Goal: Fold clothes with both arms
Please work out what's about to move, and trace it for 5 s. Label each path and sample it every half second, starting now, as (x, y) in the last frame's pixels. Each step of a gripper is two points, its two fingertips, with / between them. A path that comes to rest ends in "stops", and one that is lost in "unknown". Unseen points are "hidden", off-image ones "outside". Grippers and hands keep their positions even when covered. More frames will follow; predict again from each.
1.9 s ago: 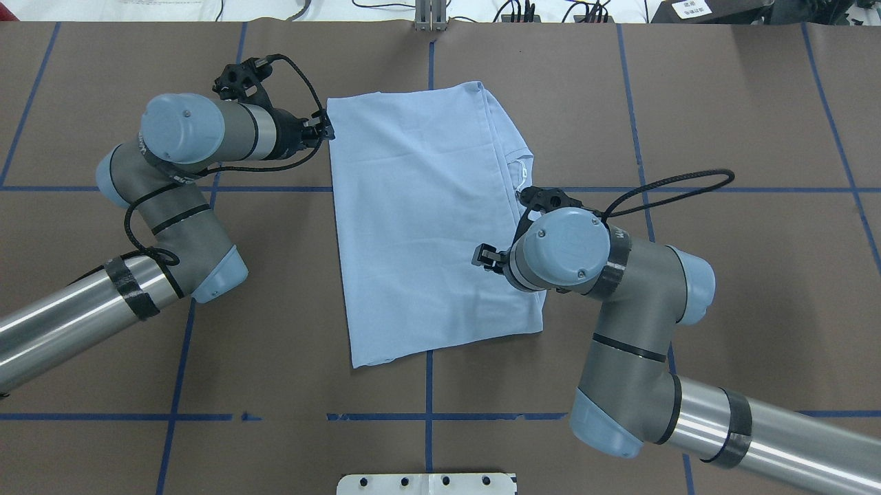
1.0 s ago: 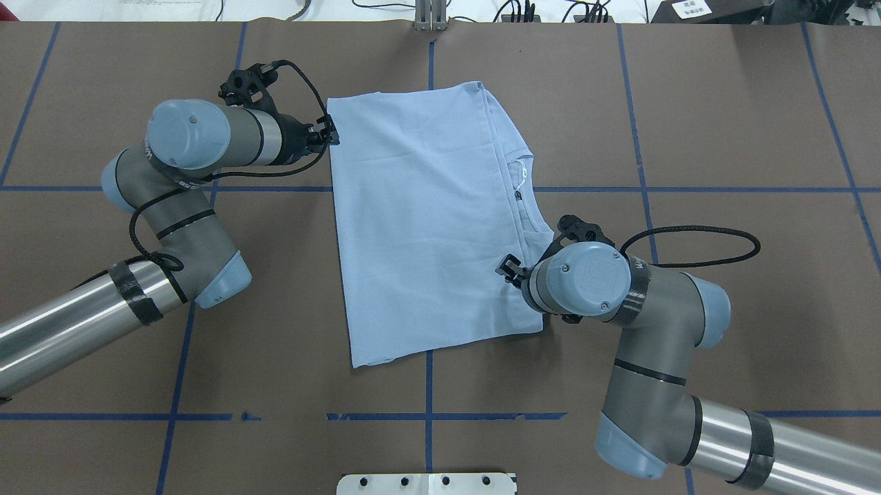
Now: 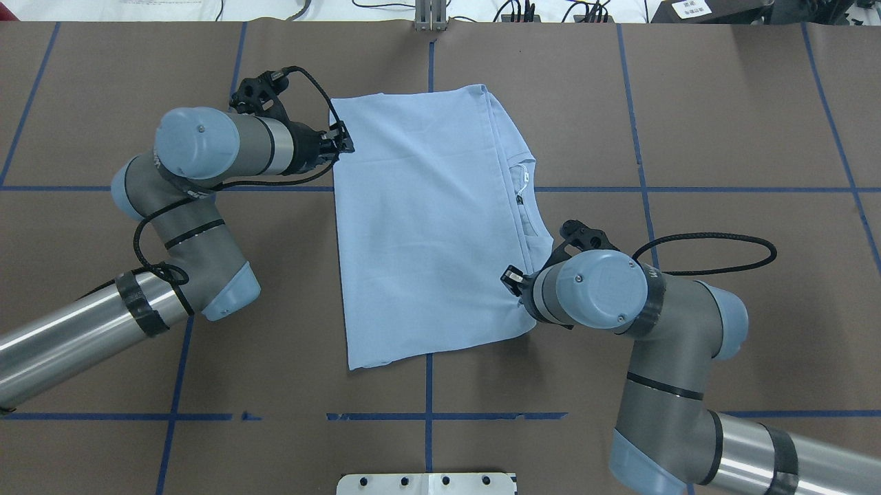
light blue T-shirt: (435, 224) (447, 247) (452, 257) (452, 257) (452, 257) (452, 257) (453, 260) (452, 268) (447, 268) (446, 236) (443, 230)
robot's left gripper: (338, 155)/(353, 147) (368, 236)/(382, 225) (348, 319)/(364, 306) (351, 374)/(368, 361) (346, 398)/(365, 384) (345, 401)/(362, 388) (358, 395)/(358, 395) (370, 411)/(370, 410) (366, 337)/(366, 336) (344, 250)/(345, 250) (330, 151)/(335, 149)
robot's right gripper: (525, 299)/(526, 300) (531, 332)/(532, 334) (531, 340)/(533, 341) (531, 341)/(533, 342) (530, 341)/(532, 342) (531, 341)/(533, 342) (531, 341)/(532, 342) (534, 343)/(535, 344) (535, 289)/(537, 290) (520, 217)/(521, 218) (497, 158)/(501, 161)

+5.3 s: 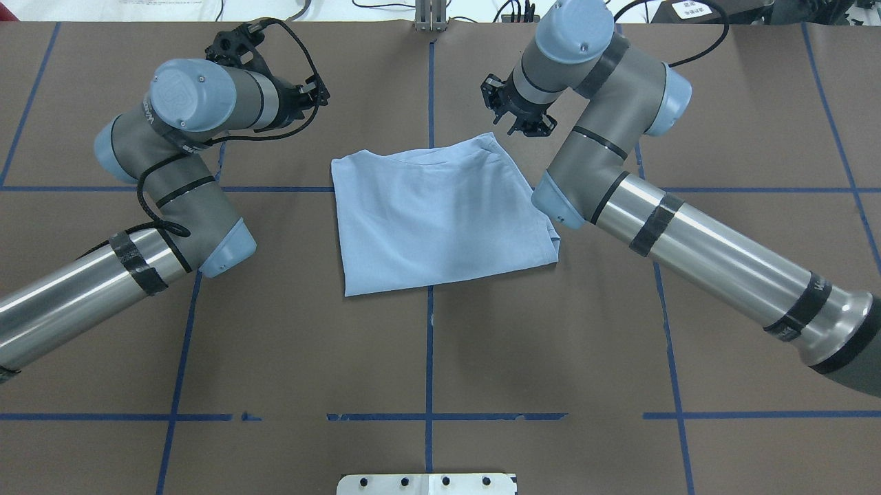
robot's left gripper: (301, 110)/(323, 96) (283, 115)/(324, 92) (176, 113)/(222, 108) outside outside outside outside outside outside outside outside
robot's right gripper: (497, 116)/(512, 127) (500, 93)/(541, 120) (631, 101)/(677, 116) (847, 79)/outside outside outside outside outside outside stops

